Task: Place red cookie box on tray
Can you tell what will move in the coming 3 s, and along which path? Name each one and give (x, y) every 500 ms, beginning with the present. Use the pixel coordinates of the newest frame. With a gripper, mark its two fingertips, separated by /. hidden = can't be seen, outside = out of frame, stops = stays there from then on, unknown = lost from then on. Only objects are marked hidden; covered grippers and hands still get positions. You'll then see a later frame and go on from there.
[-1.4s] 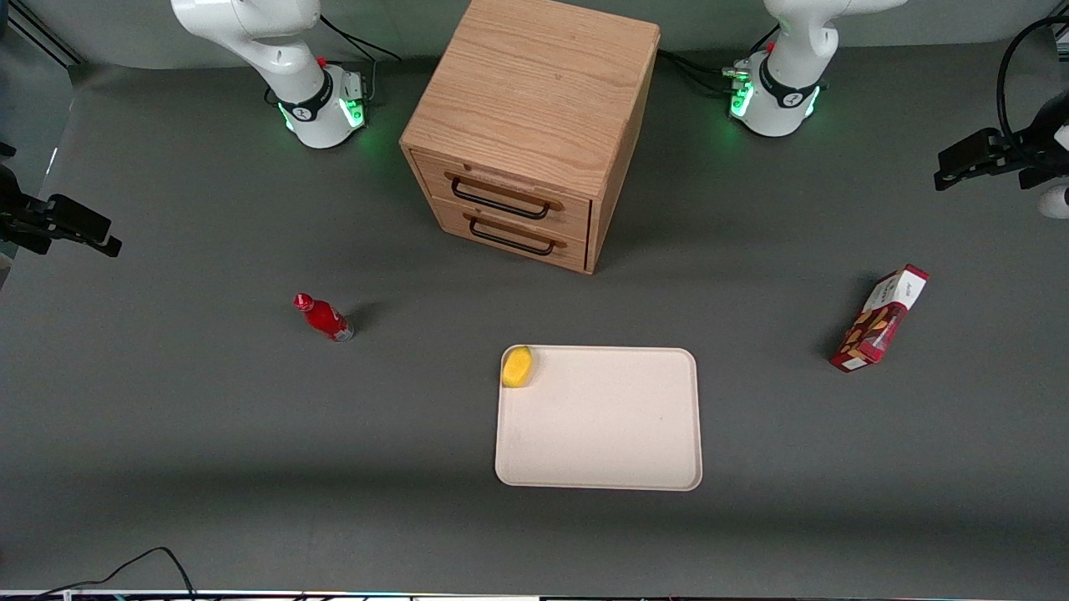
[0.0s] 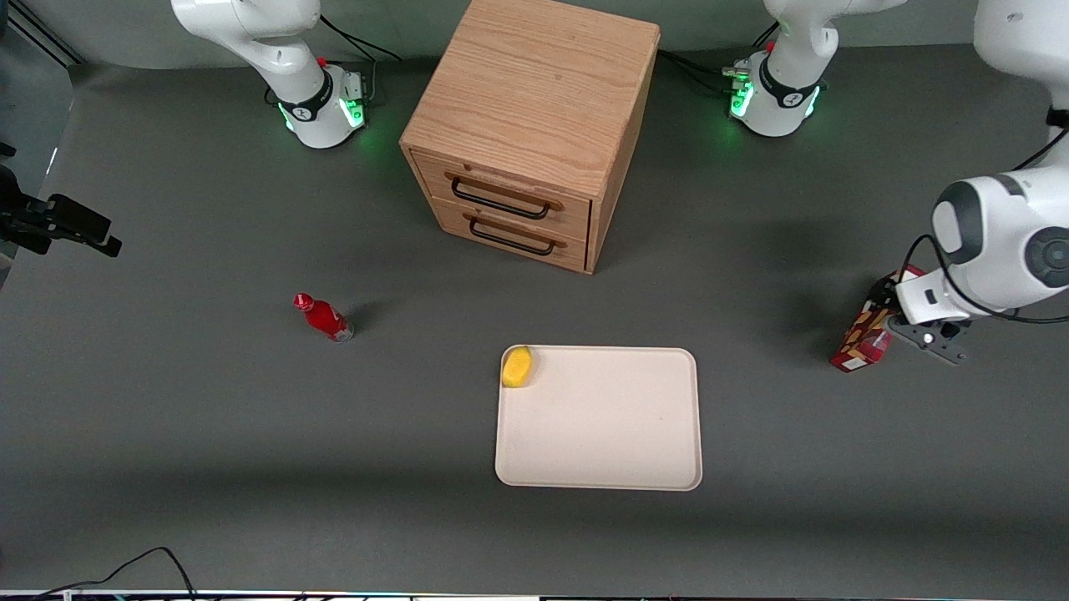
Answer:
red cookie box: (880, 319) (884, 318) (898, 296) (821, 273) (754, 339) (688, 406) (685, 409)
right gripper: (872, 304)/(894, 319) (873, 305)/(894, 318) (891, 287)/(907, 297) (810, 262)/(831, 271) (743, 328)/(765, 332) (675, 394)/(700, 392) (784, 309)/(814, 313)

